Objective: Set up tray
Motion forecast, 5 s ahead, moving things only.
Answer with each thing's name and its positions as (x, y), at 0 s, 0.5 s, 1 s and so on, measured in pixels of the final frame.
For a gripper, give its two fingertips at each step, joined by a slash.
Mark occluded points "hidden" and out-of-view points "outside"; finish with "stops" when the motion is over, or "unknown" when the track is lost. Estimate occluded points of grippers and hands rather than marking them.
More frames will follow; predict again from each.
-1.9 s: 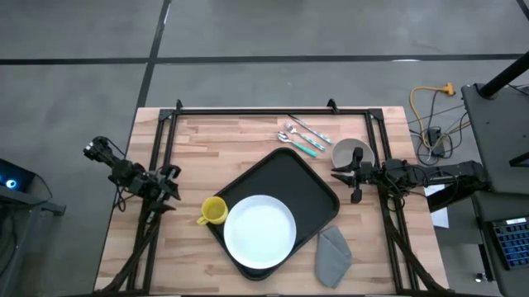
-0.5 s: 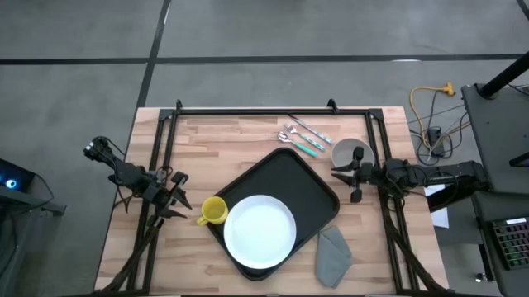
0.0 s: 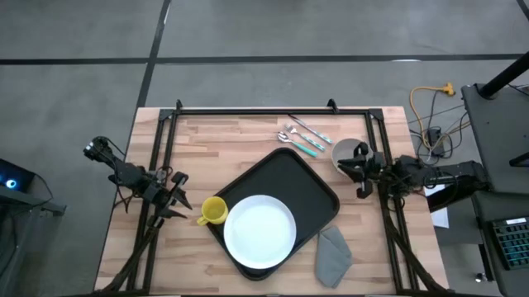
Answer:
robot's right gripper: (337, 165)/(337, 162) (343, 160)/(343, 157) (345, 162)/(345, 159) (344, 169)/(345, 166) (356, 174)/(357, 171) (353, 176)/(356, 168) (349, 172)/(354, 160) (344, 177)/(349, 166) (344, 180)/(348, 169) stops

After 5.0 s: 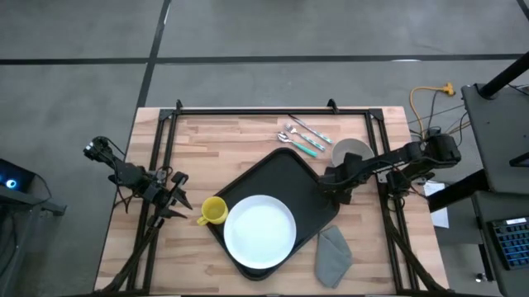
gray bowl: (350, 158) (351, 158) (352, 155) (350, 153) (334, 156) (305, 171) (285, 184) (272, 209) (260, 229) stops
robot's right gripper: (344, 182)/(347, 173) (346, 177)/(346, 176) (346, 176)/(346, 176) (346, 172)/(346, 172) (332, 174)/(332, 174) (308, 190)/(308, 190) (295, 201)/(295, 201) (284, 224)/(284, 224) (279, 235)/(279, 235) stops

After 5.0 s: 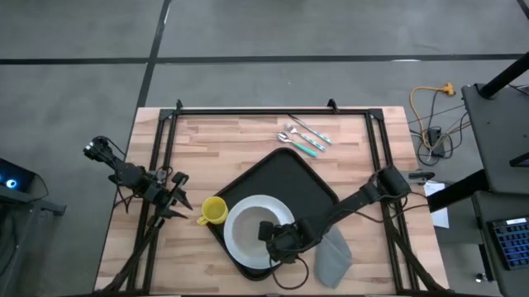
robot's right gripper: (275, 234)/(275, 234) (279, 237)/(279, 237) (277, 235)/(277, 235) (275, 235)/(275, 235) (275, 234)/(275, 234) (274, 234)/(274, 234) (275, 236)/(269, 232) (277, 236)/(267, 231) (278, 236)/(269, 230) (282, 229)/(274, 222) (282, 228)/(274, 221)

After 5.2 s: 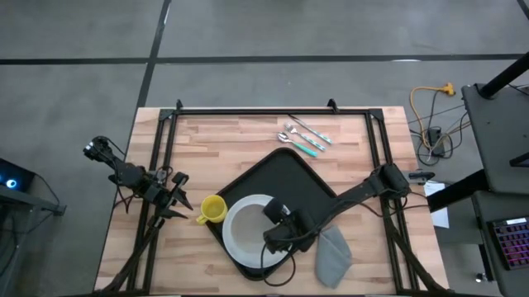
robot's right gripper: (285, 227)/(278, 219) (302, 232)/(296, 222) (314, 246)/(310, 235) (328, 247)/(329, 235) (343, 258)/(346, 247) (339, 268)/(342, 257) (342, 263)/(346, 252) (342, 261)/(347, 252) (343, 263)/(347, 254) (341, 269)/(344, 263) (344, 266)/(344, 264)

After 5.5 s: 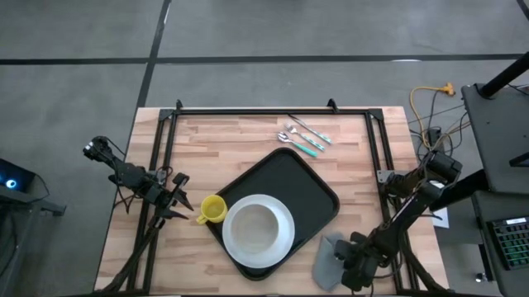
gray cloth napkin: (330, 261) (334, 253) (330, 241) (314, 205) (290, 176) (286, 172) (294, 183) (295, 184) stops
robot's right gripper: (344, 267)/(344, 267) (346, 254)/(346, 254) (335, 235)/(335, 235) (322, 192)/(322, 192) (288, 140)/(288, 140) (301, 180)/(301, 180) (315, 190)/(315, 190) (318, 191)/(319, 190) (318, 194)/(319, 188) (312, 186)/(315, 182) (300, 179)/(301, 174)

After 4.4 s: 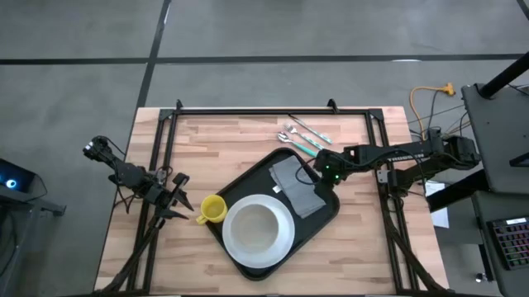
robot's right gripper: (317, 188)/(319, 183) (301, 178)/(302, 172) (292, 182)/(292, 176) (293, 182)/(294, 177) (296, 182)/(299, 179) (300, 190)/(302, 186) (303, 189)/(304, 186) (306, 188)/(307, 185) (300, 187)/(301, 183) (293, 181)/(295, 177) (295, 167)/(297, 165)

